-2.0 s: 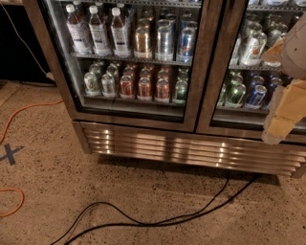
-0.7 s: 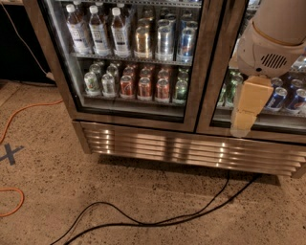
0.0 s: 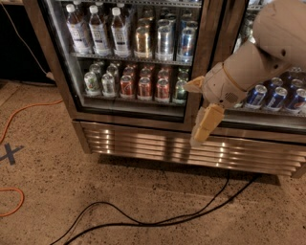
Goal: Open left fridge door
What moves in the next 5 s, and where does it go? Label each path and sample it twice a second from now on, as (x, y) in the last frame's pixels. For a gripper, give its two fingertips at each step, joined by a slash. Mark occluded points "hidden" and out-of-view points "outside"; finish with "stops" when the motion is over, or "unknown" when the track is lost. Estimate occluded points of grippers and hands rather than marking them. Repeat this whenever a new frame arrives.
robot gripper: (185, 87)/(194, 145) (186, 92)/(188, 148) (198, 95)/(197, 150) (199, 90)/(197, 147) (200, 84)/(197, 145) (206, 66)/(197, 138) (206, 68)/(198, 136) (209, 64)/(203, 123) (210, 59)/(202, 118) (214, 47)/(205, 116) (227, 21)/(212, 112)

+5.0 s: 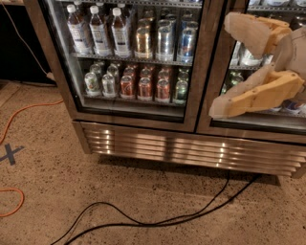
steel-framed glass fridge door: (128, 58) (128, 58) (128, 58) (127, 63) (117, 71) (102, 79) (87, 87) (104, 87) (104, 87) (100, 92) (81, 98)
robot gripper: (227, 21)/(212, 112) (217, 38)/(202, 118) (203, 59)/(187, 127) (203, 59)/(187, 127) (203, 59)/(188, 127) (204, 59)/(188, 127) (204, 59)/(188, 127) (203, 59)/(188, 127) (202, 59)/(187, 127) (199, 61)/(187, 128) (202, 59)/(187, 127)

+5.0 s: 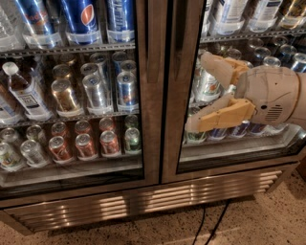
steel-framed glass fridge door: (81, 98) (81, 98) (81, 98) (81, 98) (81, 98) (92, 93) (95, 92) (95, 92) (95, 92) (95, 91) (93, 87)
robot gripper: (202, 59)/(187, 127) (175, 52)/(153, 124) (171, 46)/(140, 111) (166, 40)/(124, 95) (164, 37)/(119, 87) (174, 38)/(123, 85) (177, 38)/(127, 78) (177, 38)/(131, 68) (177, 38)/(135, 59) (174, 40)/(142, 54) (165, 46)/(139, 55)

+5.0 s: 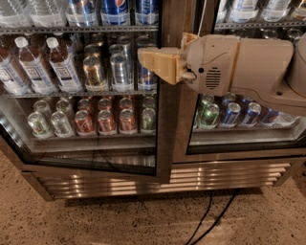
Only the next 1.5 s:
steel-framed glass fridge door: (93, 87) (91, 85) (86, 83) (57, 95)
robot gripper: (165, 46)/(139, 55) (148, 48)/(137, 54) (139, 51)/(133, 58) (136, 51)/(133, 57)

